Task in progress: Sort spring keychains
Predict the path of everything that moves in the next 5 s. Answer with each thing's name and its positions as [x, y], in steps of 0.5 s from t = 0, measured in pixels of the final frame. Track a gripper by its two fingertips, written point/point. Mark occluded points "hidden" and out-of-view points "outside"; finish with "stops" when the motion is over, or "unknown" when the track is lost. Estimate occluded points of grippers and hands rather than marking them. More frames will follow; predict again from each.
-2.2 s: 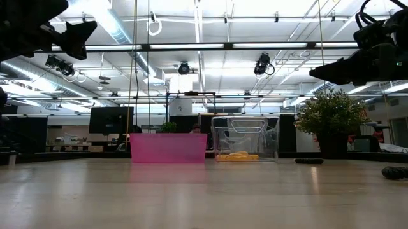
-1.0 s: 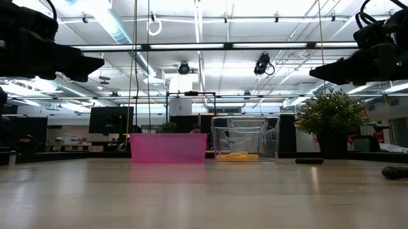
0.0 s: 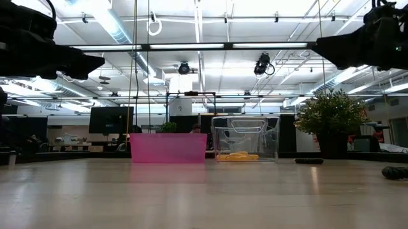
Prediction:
robot's right gripper: [316, 44]/[311, 49] [323, 20]/[315, 36] [323, 20]/[314, 39] outside outside outside outside outside outside [311, 20]/[307, 32] [319, 43]/[319, 52]

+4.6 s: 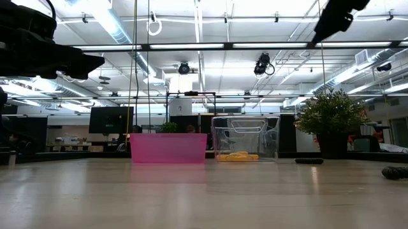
robot's right gripper: [317, 32]/[314, 42] [316, 50]/[317, 56] [313, 91]/[313, 93] [309, 105]/[306, 103] [308, 108]/[306, 106] [311, 118]/[313, 117] [309, 119]/[313, 118] [310, 141]/[314, 139] [304, 161]/[308, 158] [309, 169]/[313, 166] [312, 169]/[313, 169]

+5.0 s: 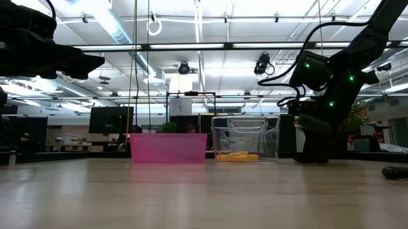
black spring keychain: [311, 160] [319, 159] [330, 151] [315, 131] [290, 101] [265, 87] [241, 76] [217, 68] [198, 69] stops
robot's right gripper: [312, 169]/[313, 169] [318, 164]/[318, 164] [325, 150]/[325, 150] [312, 133]/[312, 133] [283, 100]/[283, 101] [263, 72]/[263, 72] [243, 61]/[244, 62] [212, 67]/[212, 67] [193, 64]/[193, 64] stops

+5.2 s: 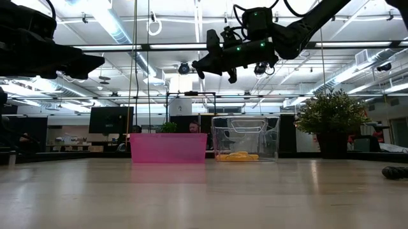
black spring keychain: [198, 71] [194, 74] [194, 73] [194, 73] [192, 85] [164, 147] [158, 160] stops
robot's right gripper: [195, 65]/[195, 65] [191, 68]/[191, 69] [190, 67]/[192, 70] [189, 66]/[193, 71] [187, 74]/[192, 80] [184, 75]/[192, 84] [203, 68]/[211, 79] [258, 61]/[264, 72] [294, 51]/[299, 64] [317, 35]/[319, 52] [335, 25]/[334, 44]

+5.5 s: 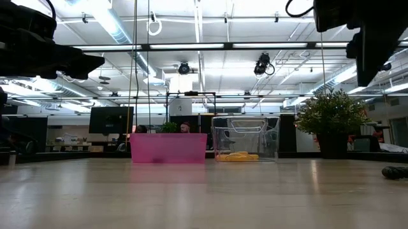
black spring keychain: [397, 172] [397, 172] [397, 172] [399, 173] [405, 175] [290, 112] [175, 49] [181, 59] [184, 63] [187, 69] [190, 75]
robot's right gripper: [368, 72]/[362, 85] outside/[378, 93] outside/[389, 156] outside/[385, 171] outside [259, 131]/[259, 131] [175, 51]/[175, 52] [183, 61]/[183, 62] [183, 63]/[183, 63] [186, 69]/[186, 69] [190, 75]/[190, 75]

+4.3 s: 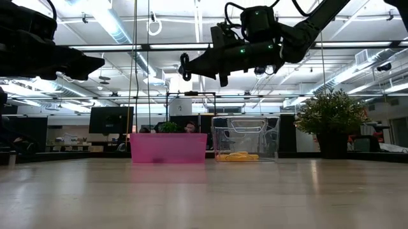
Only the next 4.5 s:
black spring keychain: [186, 67] [189, 71] [193, 80] [193, 76] hidden hidden hidden hidden hidden hidden
robot's right gripper: [185, 67]/[185, 67] [188, 71]/[188, 71] [192, 79]/[192, 79] [192, 76]/[192, 77] [188, 86]/[192, 90] [191, 65]/[197, 72] [210, 17]/[214, 28] [211, 15]/[214, 30] [208, 10]/[208, 28] outside/[203, 17]

